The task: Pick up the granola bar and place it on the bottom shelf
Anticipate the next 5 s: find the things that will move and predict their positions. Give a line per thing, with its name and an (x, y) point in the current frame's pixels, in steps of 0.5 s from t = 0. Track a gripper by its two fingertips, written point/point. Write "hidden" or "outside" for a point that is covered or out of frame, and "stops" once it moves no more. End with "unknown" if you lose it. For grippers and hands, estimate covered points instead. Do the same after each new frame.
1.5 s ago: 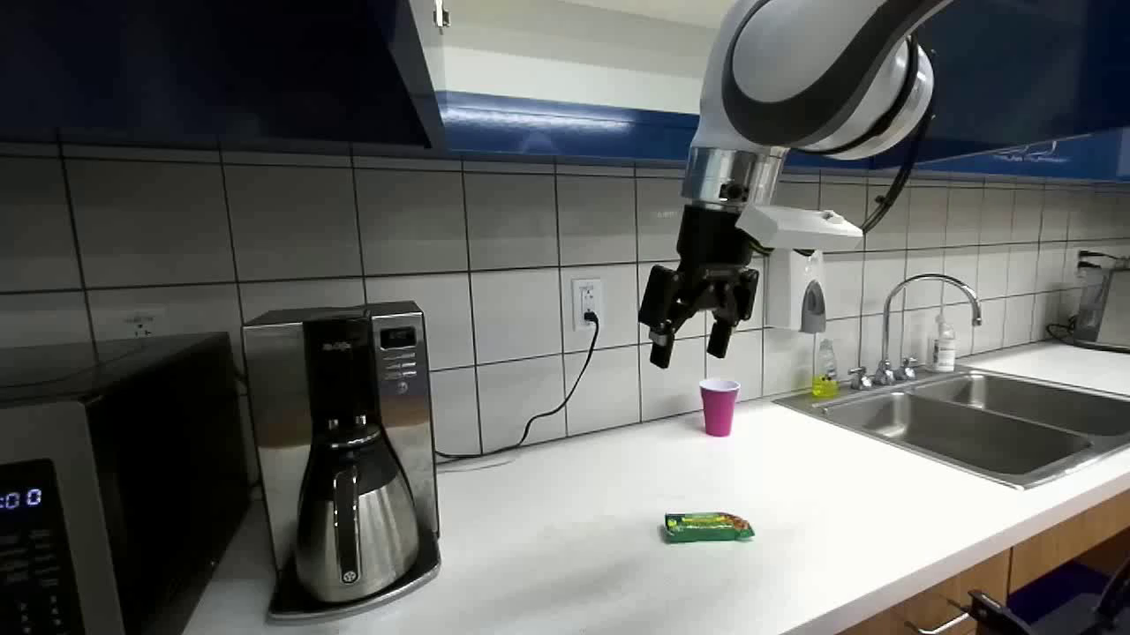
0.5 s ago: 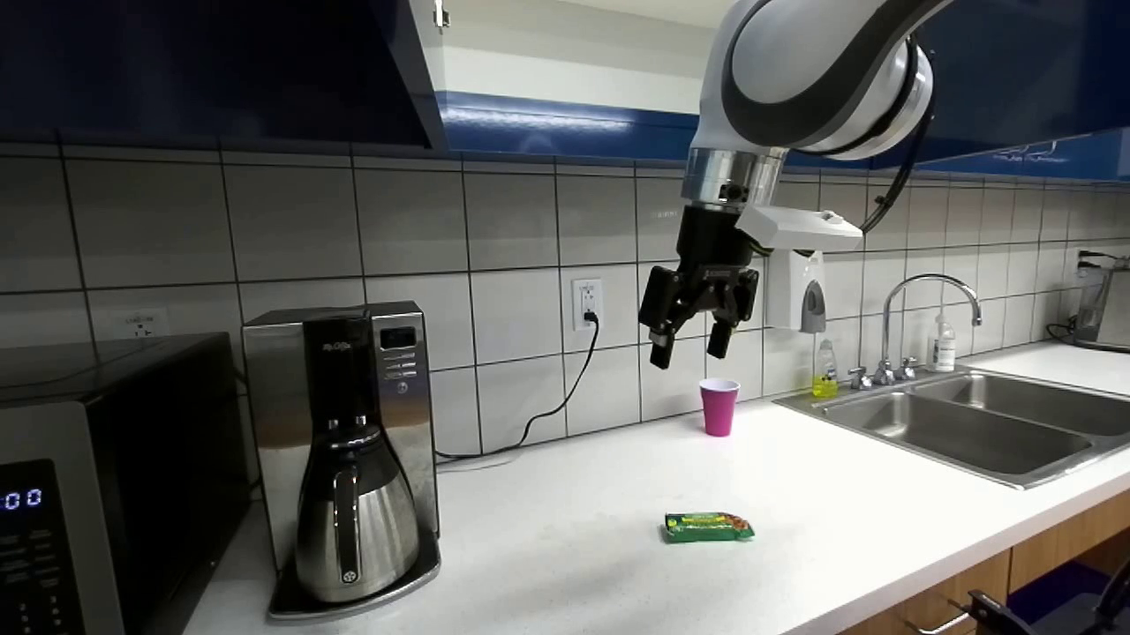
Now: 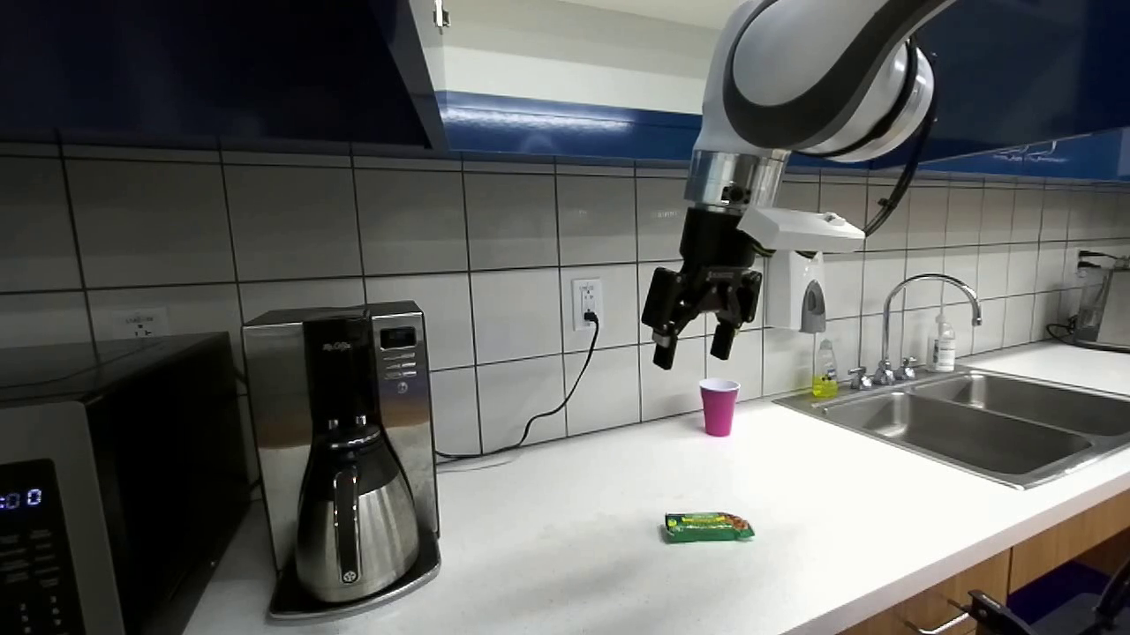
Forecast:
gripper: (715, 355)/(665, 366) (747, 357)/(696, 365) (782, 358)/(730, 365) (802, 396)/(750, 404) (797, 441)/(747, 452) (782, 469)/(736, 483) (759, 480)/(715, 495) (742, 488)/(699, 503) (741, 488)/(698, 503) (743, 494)/(702, 512) (740, 491)/(710, 515)

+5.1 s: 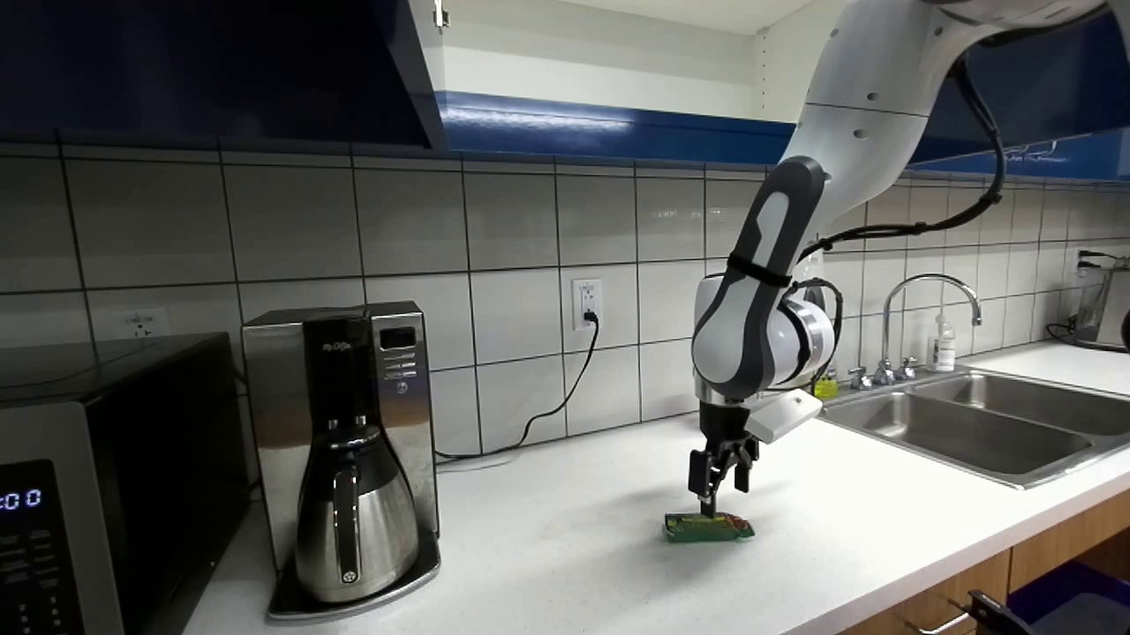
green granola bar: (708, 527) (708, 527) (708, 527) (708, 527) (708, 527) (707, 527) (706, 525) (703, 523) (697, 515) (691, 497) (694, 484)
gripper: (739, 490)/(711, 515) (724, 493)/(711, 522) (723, 498)/(720, 528) (722, 494)/(724, 526) (716, 499)/(720, 531) (711, 503)/(717, 536) (709, 518)/(712, 536) (706, 519)/(708, 534) (701, 515)/(703, 530) (692, 492)/(694, 507) (698, 482)/(697, 496)

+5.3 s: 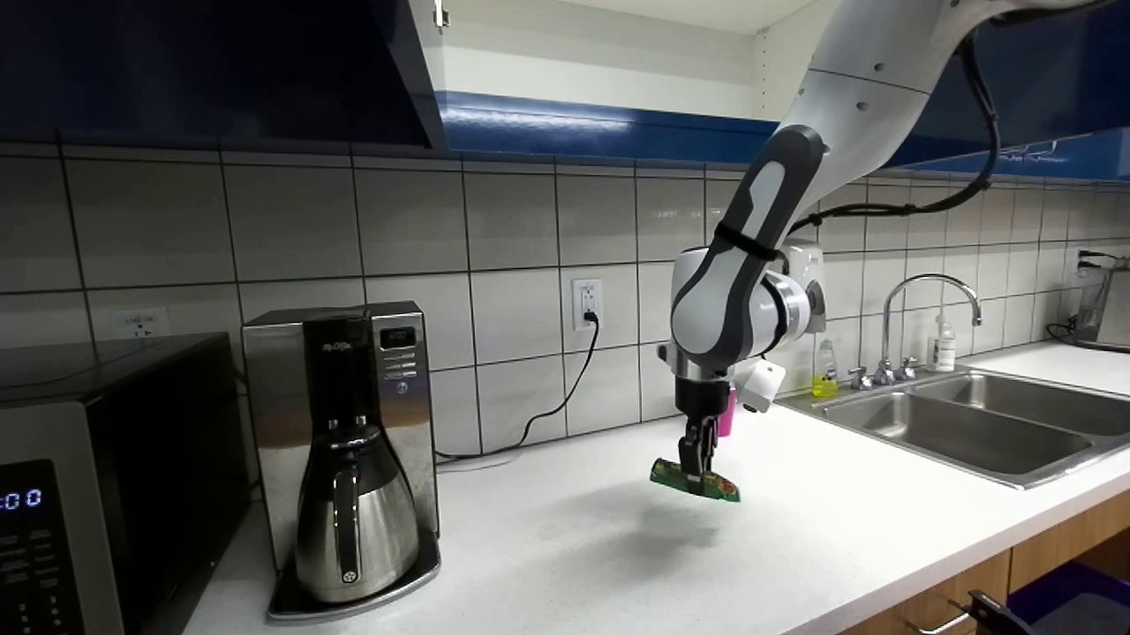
green granola bar: (696, 480) (704, 485) (698, 447) (690, 407) (677, 348) (668, 283) (662, 211) (666, 155) (663, 107) (651, 76) (632, 76)
gripper: (702, 479)/(697, 493) (714, 483)/(702, 496) (726, 473)/(711, 485) (704, 413)/(687, 423) (690, 350)/(670, 358) (682, 289)/(661, 295) (675, 214)/(652, 216) (680, 160)/(656, 161) (678, 110)/(653, 110) (666, 84)/(641, 82) (648, 84)/(623, 82)

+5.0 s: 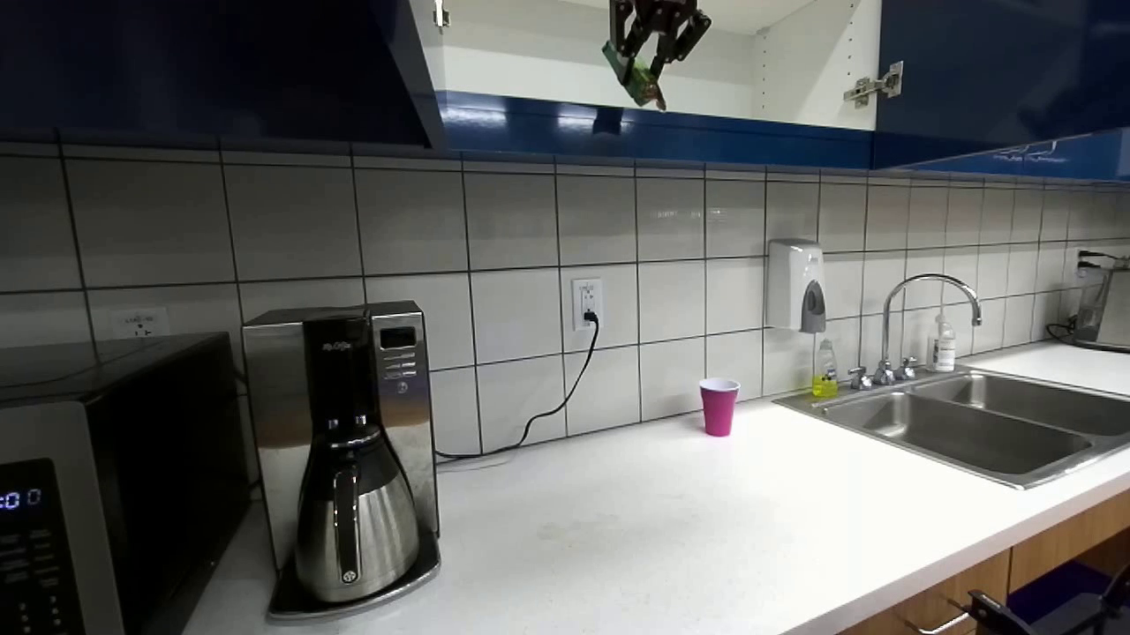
green granola bar: (632, 76) (620, 73) (618, 76) (617, 80) (622, 96) (629, 106) stops
gripper: (648, 84)/(623, 82) (635, 81)/(612, 78) (631, 89)/(608, 87) (632, 89)/(609, 87) (637, 93)/(613, 92) (652, 87)/(604, 85) (653, 85)/(603, 83) (655, 100)/(605, 98) (665, 89)/(613, 87) (690, 81)/(635, 80) (725, 137)/(666, 134)

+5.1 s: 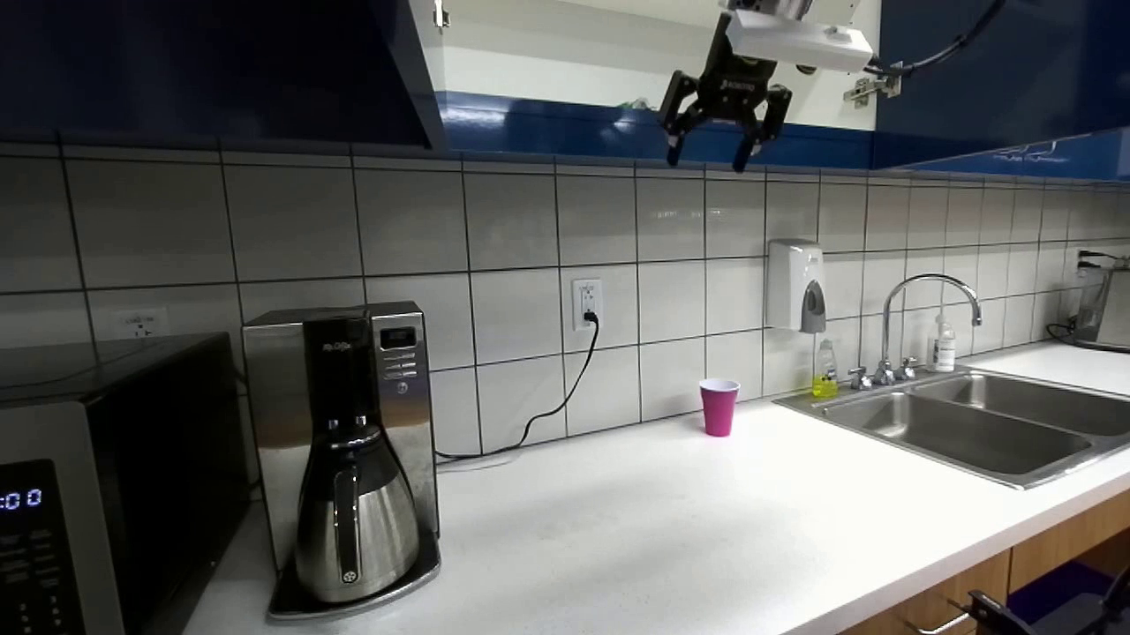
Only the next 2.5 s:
gripper: (733, 167)/(674, 164) (758, 264)/(701, 265) (765, 321)/(712, 328) (776, 371)/(721, 378) (794, 396)/(738, 404) (795, 397)/(739, 406)

